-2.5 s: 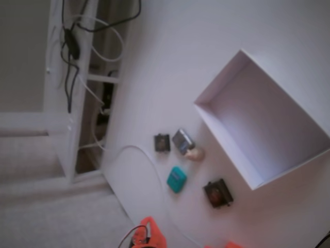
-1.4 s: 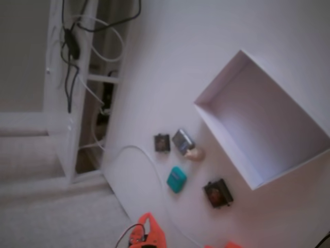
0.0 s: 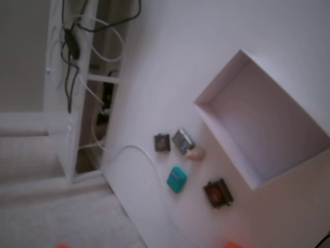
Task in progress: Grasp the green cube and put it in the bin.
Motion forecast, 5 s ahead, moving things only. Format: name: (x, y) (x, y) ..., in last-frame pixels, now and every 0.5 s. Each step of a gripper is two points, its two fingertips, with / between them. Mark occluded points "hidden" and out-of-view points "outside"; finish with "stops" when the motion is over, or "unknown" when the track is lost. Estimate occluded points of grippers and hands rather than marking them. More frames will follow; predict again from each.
green floss container: (176, 179) (176, 179) (176, 179) (176, 179) (176, 179) (176, 178) (175, 178) (175, 177) (171, 174) (162, 160) (201, 143)
orange robot gripper: (62, 245)/(66, 245) (66, 204)/(70, 204) (142, 198)/(145, 199) (155, 173)/(172, 199) (165, 166)/(180, 192) (166, 163)/(181, 187) (170, 167)/(185, 191) (170, 168)/(181, 186) (166, 165)/(177, 183) (158, 151)/(168, 170) (198, 128)/(202, 155)

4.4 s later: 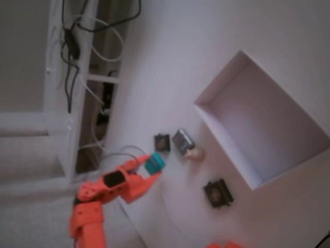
green floss container: (154, 164) (193, 146) (232, 128) (259, 111) (263, 100) stops
orange robot gripper: (150, 156)/(161, 173) (190, 133)/(195, 158) (230, 110)/(230, 142) (242, 76)/(246, 128) (161, 74)/(193, 130) (62, 153)/(120, 169) (67, 217)/(124, 213) (108, 226)/(153, 221) (160, 217)/(169, 219) (167, 221)/(169, 220) (167, 221)/(169, 220)

